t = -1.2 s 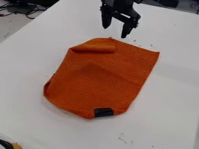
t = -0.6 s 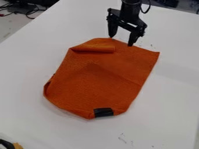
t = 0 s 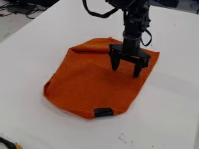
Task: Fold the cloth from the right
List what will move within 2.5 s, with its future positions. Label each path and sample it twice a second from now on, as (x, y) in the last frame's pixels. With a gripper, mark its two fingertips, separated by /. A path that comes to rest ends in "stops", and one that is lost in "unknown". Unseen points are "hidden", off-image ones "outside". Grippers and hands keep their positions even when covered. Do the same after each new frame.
orange cloth: (101, 78) (101, 77) (104, 76) (118, 79) (124, 89) (124, 90)
black robot gripper: (114, 71)/(135, 77) (119, 71)/(139, 77) (123, 67)/(142, 72) (138, 72)/(160, 77) (143, 86)/(168, 95) (143, 85)/(168, 92)

